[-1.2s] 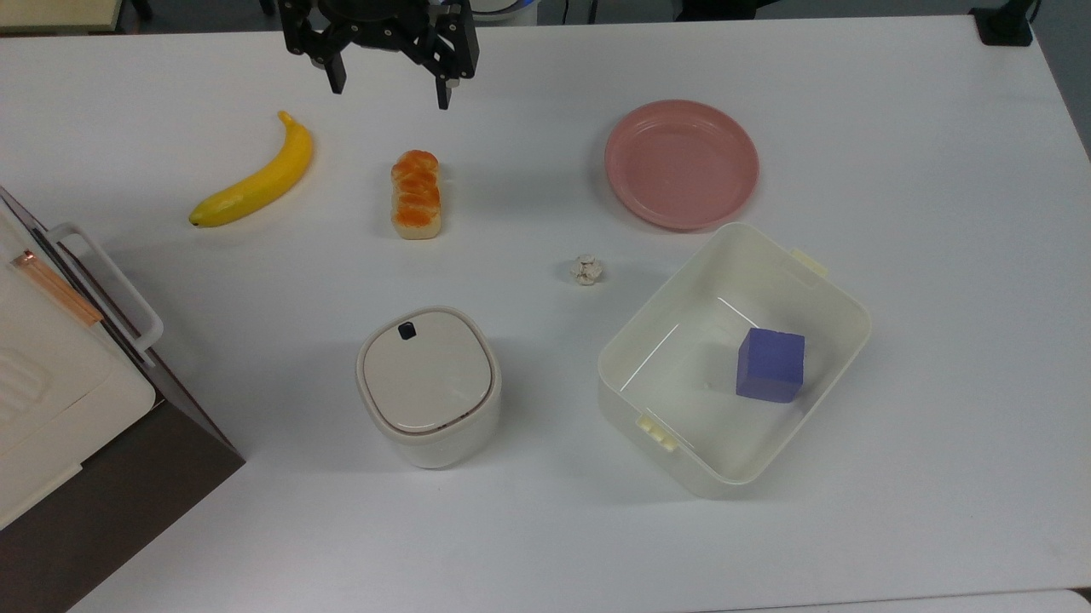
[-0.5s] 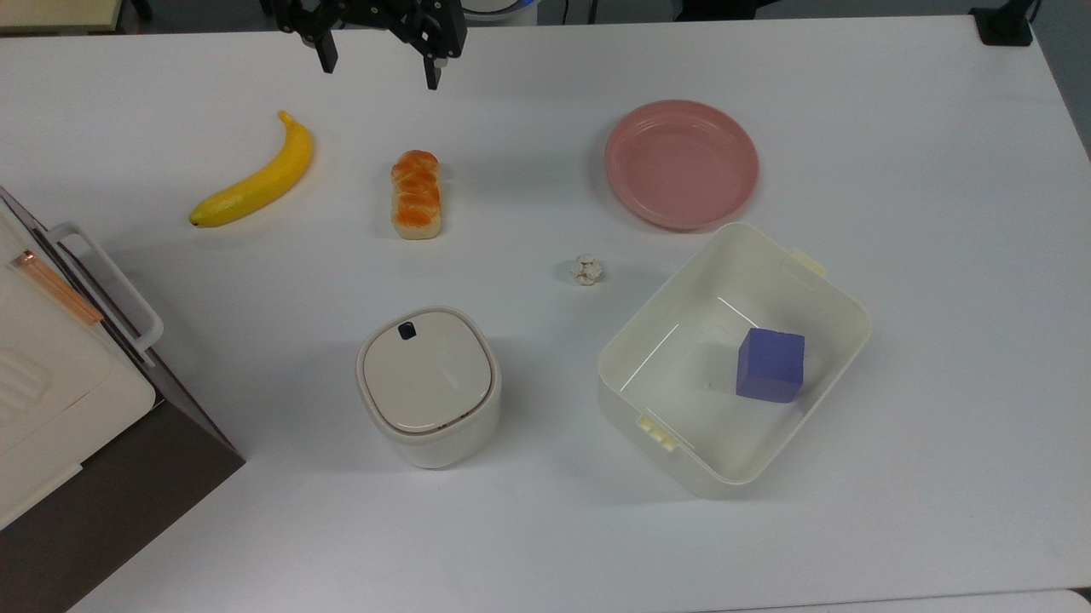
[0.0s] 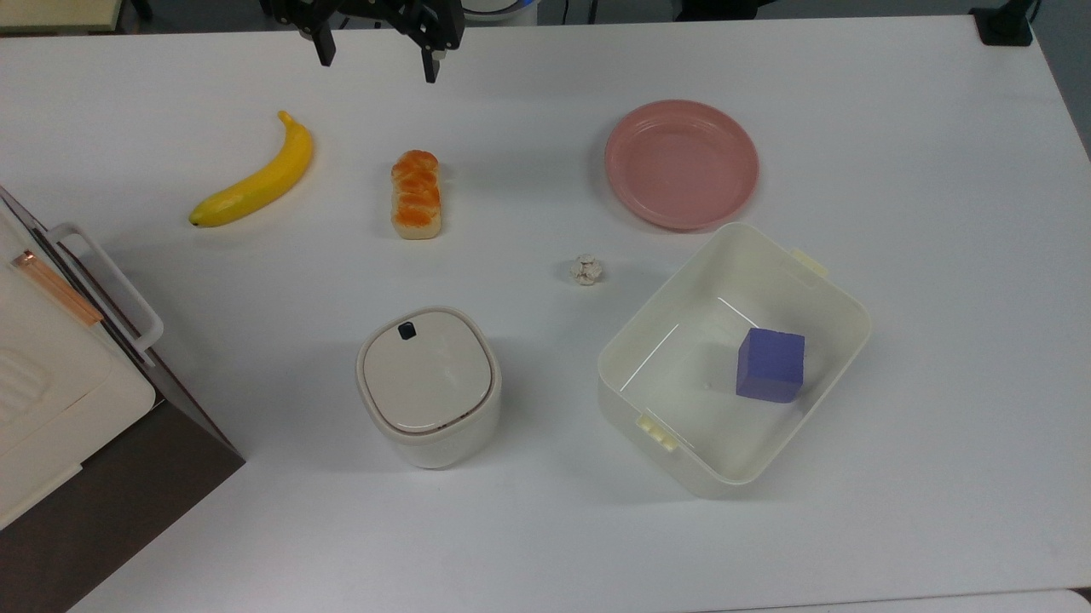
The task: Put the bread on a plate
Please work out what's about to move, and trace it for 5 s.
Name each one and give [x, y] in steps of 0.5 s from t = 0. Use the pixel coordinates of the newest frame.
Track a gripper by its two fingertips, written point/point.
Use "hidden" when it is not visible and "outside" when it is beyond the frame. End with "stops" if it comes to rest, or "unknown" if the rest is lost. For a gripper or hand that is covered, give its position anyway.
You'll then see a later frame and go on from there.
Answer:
golden bread roll: [416, 194] [416, 194] [416, 194] [416, 194] [416, 194] [416, 194] [416, 194] [408, 194] [442, 178] [554, 139] [662, 145]
gripper: [334, 59]/[428, 76] [336, 69]/[429, 76] [395, 120]/[482, 120] [394, 134]/[477, 135] [406, 174]/[481, 173] [386, 210]/[457, 211] [375, 214]/[439, 215] [388, 212]/[406, 213] [414, 212]/[423, 212] [546, 143]/[555, 144] [666, 157]/[673, 158]

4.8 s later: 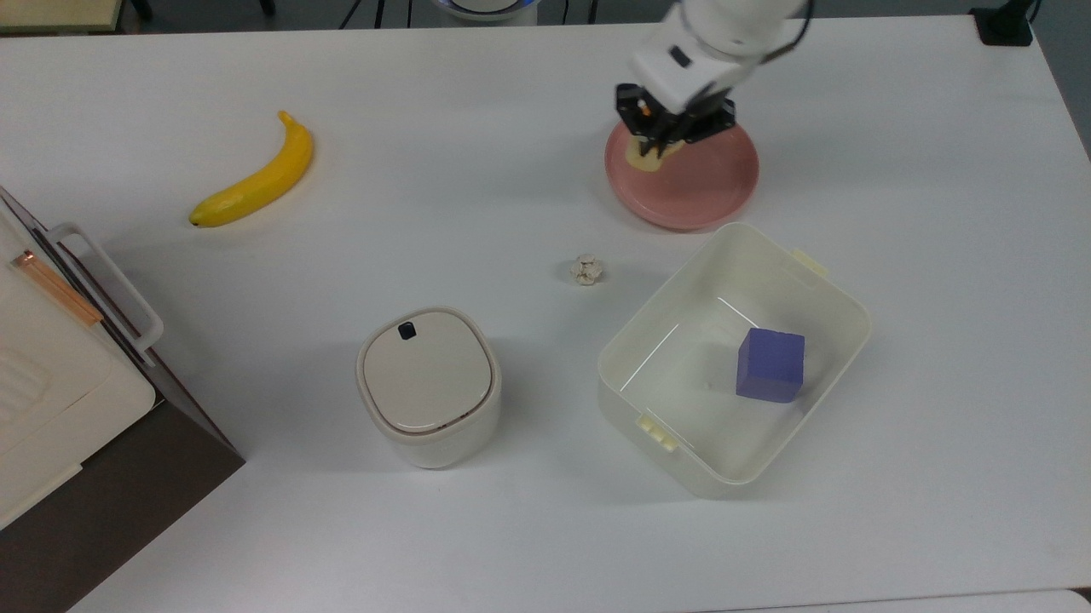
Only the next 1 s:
golden bread roll: [660, 136] [668, 163] [672, 175]
gripper: [648, 149]/[655, 150] [657, 163]/[688, 169] [596, 128]/[672, 137]

